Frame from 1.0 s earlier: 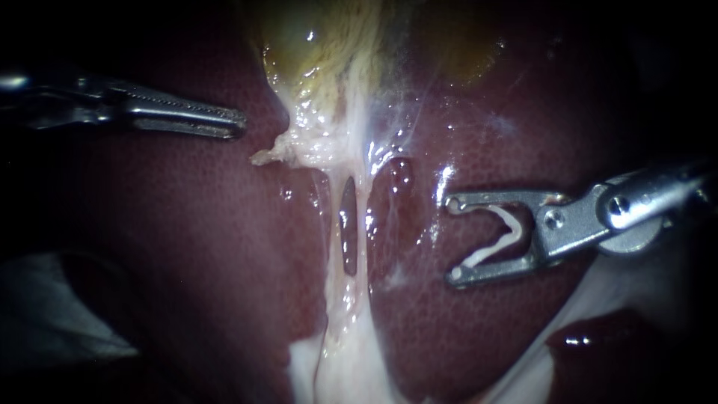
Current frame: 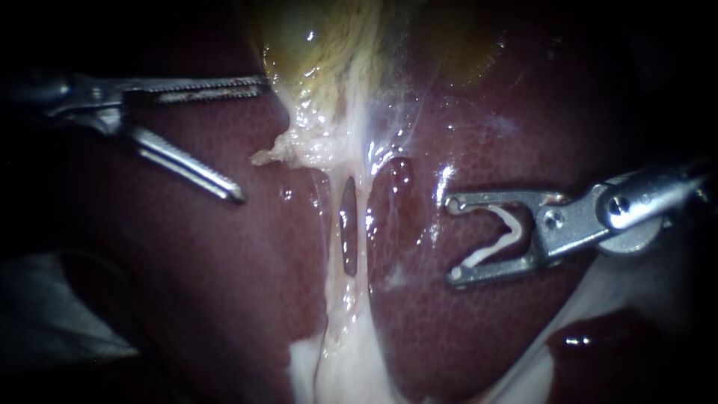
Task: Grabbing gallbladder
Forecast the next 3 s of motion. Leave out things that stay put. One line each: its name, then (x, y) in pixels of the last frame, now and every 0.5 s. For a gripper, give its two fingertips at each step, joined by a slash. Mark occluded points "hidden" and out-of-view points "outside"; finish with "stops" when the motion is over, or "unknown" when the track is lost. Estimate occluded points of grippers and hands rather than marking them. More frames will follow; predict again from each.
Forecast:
left gripper: (270, 84)/(243, 199) (303, 119)/(285, 211) (306, 129)/(296, 200) (311, 154)/(312, 167) (309, 158)/(307, 173) (260, 122)/(259, 139) (254, 116)/(251, 132)

